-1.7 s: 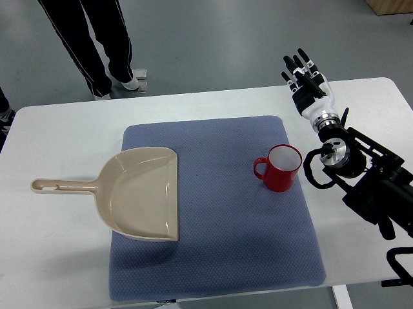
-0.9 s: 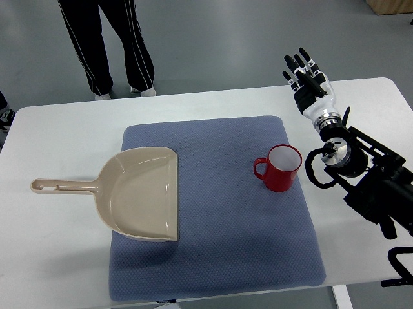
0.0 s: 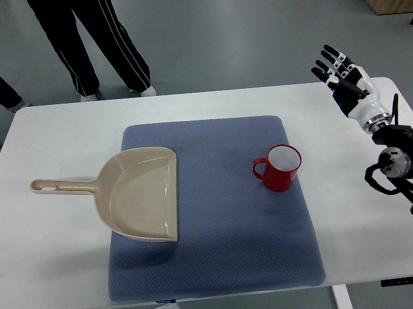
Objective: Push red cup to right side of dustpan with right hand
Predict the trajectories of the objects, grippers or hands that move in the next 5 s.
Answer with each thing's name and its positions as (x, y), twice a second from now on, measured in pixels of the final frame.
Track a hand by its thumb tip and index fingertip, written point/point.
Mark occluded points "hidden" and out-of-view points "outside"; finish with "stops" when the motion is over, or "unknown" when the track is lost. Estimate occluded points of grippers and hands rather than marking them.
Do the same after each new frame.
red cup: (280, 168) (280, 168) (280, 168) (280, 168) (280, 168) (280, 168) (280, 169) (278, 168) (273, 168) (271, 169) (270, 170)
right robot hand: (312, 70)/(325, 46) (309, 115)/(312, 81) (299, 150)/(296, 109) (281, 166)/(277, 126) (277, 171)/(273, 130) (273, 173)/(270, 133) (270, 176)/(267, 135) (264, 177)/(263, 136) (257, 176)/(257, 136) (255, 174)/(257, 136) (256, 172)/(259, 135)

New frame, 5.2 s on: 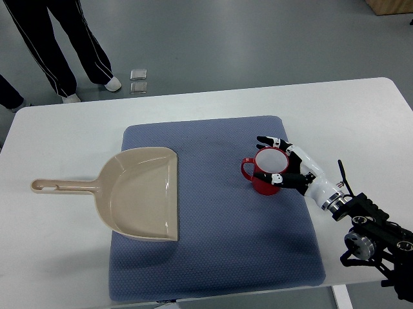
red cup: (268, 171) (257, 173) (246, 177) (233, 182) (222, 188) (212, 194) (202, 199) (194, 205) (187, 208) (191, 207) (193, 206)
right robot hand: (254, 174)/(257, 138) (244, 176)/(247, 139) (233, 179)/(236, 142) (220, 185)/(223, 147) (210, 191)/(212, 153) (201, 197)/(201, 158) (192, 202)/(192, 163) (184, 207)/(183, 166) (179, 209)/(178, 168) (180, 206)/(179, 165) (193, 179)/(194, 141)

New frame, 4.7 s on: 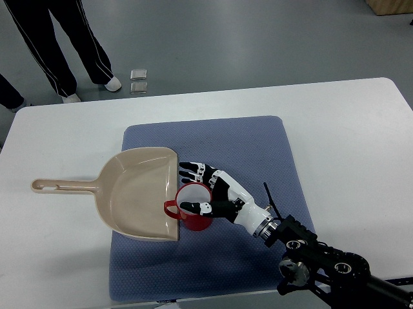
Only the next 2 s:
right robot hand: (181, 205)/(180, 164) (200, 162)/(203, 126) (219, 118)/(227, 87) (246, 77)/(258, 57) (263, 74)/(277, 62)

